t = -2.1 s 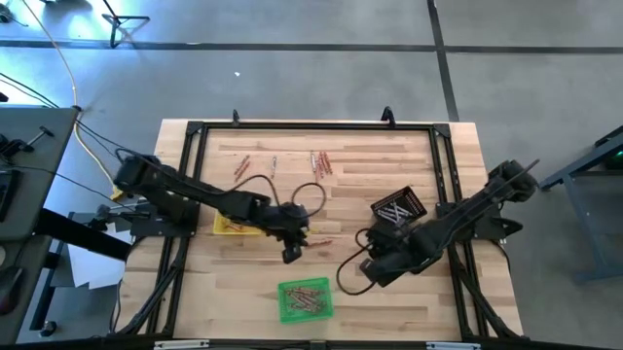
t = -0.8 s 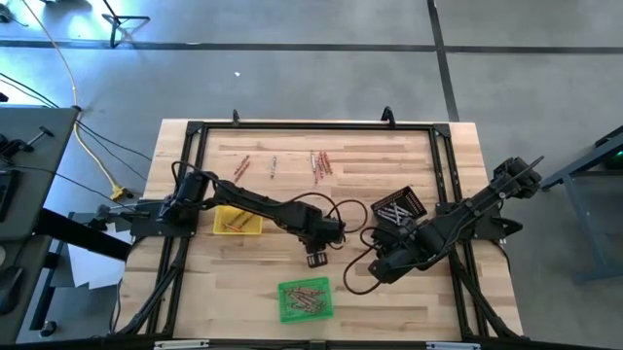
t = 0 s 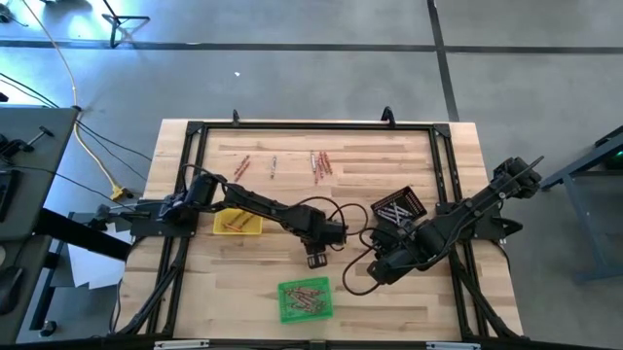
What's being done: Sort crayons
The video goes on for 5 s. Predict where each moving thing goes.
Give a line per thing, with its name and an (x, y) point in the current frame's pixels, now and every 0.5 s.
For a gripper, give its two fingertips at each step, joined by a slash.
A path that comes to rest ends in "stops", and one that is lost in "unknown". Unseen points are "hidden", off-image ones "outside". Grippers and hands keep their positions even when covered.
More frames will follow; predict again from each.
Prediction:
robot's left gripper: (315, 241)/(316, 247) (314, 243)/(314, 243) (313, 232)/(313, 232) (256, 206)/(256, 206) (232, 214)/(232, 214) (231, 215)/(231, 215) (232, 213)/(234, 217) (251, 196)/(254, 201) (248, 167)/(252, 171) (244, 164)/(247, 168) (242, 164)/(246, 168)
robot's right gripper: (377, 254)/(380, 250) (378, 256)/(381, 252) (381, 257)/(385, 253) (380, 249)/(383, 245) (368, 238)/(372, 234) (354, 224)/(359, 221) (347, 213)/(352, 210) (347, 212)/(351, 208) (347, 205)/(351, 202) stops

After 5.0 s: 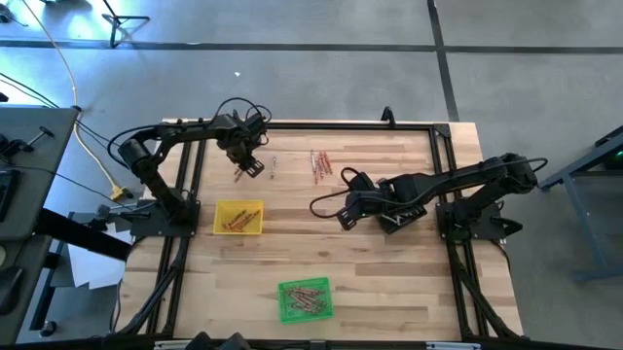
robot's left gripper: (242, 164)/(246, 168) (239, 168)/(242, 171) (237, 170)/(240, 173) (239, 168)/(243, 171) (238, 162)/(242, 166) (236, 162)/(240, 165) (237, 167)/(239, 169) (237, 167)/(237, 168) (244, 184)/(244, 184) (233, 202)/(233, 202) (235, 208)/(235, 208)

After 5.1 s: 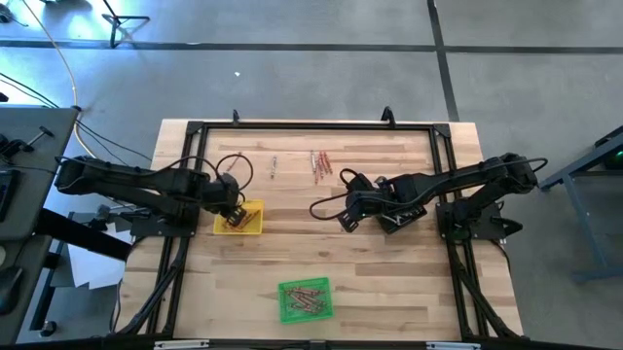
robot's left gripper: (235, 208)/(235, 208) (234, 207)/(236, 209) (252, 193)/(255, 196) (243, 178)/(246, 180) (240, 165)/(243, 168) (231, 162)/(236, 165) (229, 162)/(234, 165) (233, 166)/(237, 167) (235, 171)/(237, 172) (236, 171)/(236, 171) (247, 160)/(247, 160)

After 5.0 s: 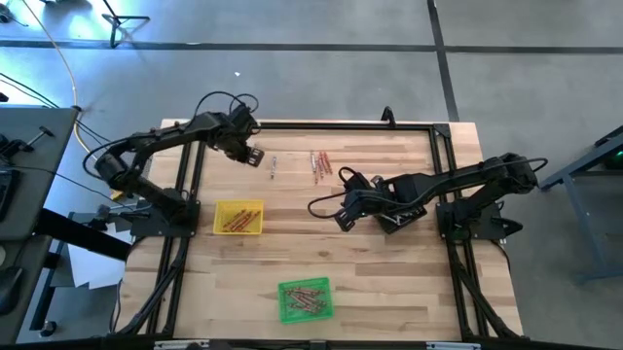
brown crayon: hidden hidden (300, 265) (301, 275) (303, 285) stops
robot's left gripper: (247, 160)/(247, 160) (277, 192)/(277, 192) (290, 247)/(290, 247) (290, 289)/(290, 289) (302, 292)/(302, 292) (301, 293)/(301, 296) (317, 266)/(316, 273) (287, 169)/(292, 173) (280, 162)/(285, 166) (269, 156)/(273, 160) (270, 164)/(274, 167)
robot's right gripper: (342, 204)/(346, 200) (343, 204)/(346, 200) (344, 207)/(347, 202) (342, 198)/(346, 194) (344, 208)/(348, 205) (349, 217)/(353, 214) (354, 213)/(358, 209) (373, 180)/(377, 176) (365, 161)/(369, 157) (353, 144)/(357, 141) (349, 148)/(353, 145)

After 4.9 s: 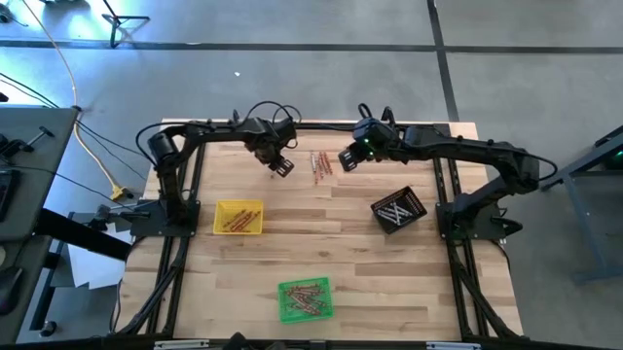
gray crayon: (274, 167) (276, 167) (278, 167) (300, 141) (319, 120) (320, 119) (327, 121) (332, 123) (333, 124) (334, 124) hidden
robot's left gripper: (270, 163)/(274, 166) (270, 171)/(273, 174) (277, 171)/(277, 171) (319, 126)/(319, 126) (318, 126)/(318, 126) (318, 127)/(318, 127) (330, 124)/(330, 124) (333, 125)/(333, 125) (334, 127)/(334, 127) stops
robot's right gripper: (348, 148)/(352, 146) (347, 150)/(351, 147) (360, 138)/(364, 135) (355, 124)/(359, 121) (333, 123)/(335, 120) (345, 126)/(346, 124) (340, 115)/(342, 112) (339, 118)/(345, 112) (330, 121)/(335, 117) (332, 118)/(333, 118) (351, 115)/(351, 115)

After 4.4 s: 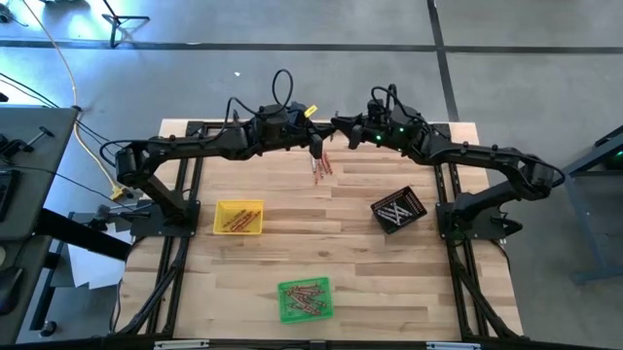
gray crayon: (334, 124) hidden hidden (405, 204) stops
robot's left gripper: (334, 129)/(335, 129) (332, 129)/(334, 131) (332, 131)/(334, 134) (331, 130)/(334, 132) (320, 144)/(323, 146) (310, 167)/(314, 169) (307, 162)/(311, 164) (275, 140)/(280, 143) (254, 116)/(259, 118) (248, 109)/(253, 112) (246, 109)/(251, 112)
robot's right gripper: (332, 119)/(333, 117) (344, 110)/(344, 110) (390, 183)/(390, 183) (401, 201)/(402, 200) (391, 191)/(396, 187) (385, 152)/(391, 147) (348, 158)/(354, 155) (330, 171)/(336, 168) (328, 167)/(334, 165) (326, 165)/(332, 163) (322, 157)/(328, 155)

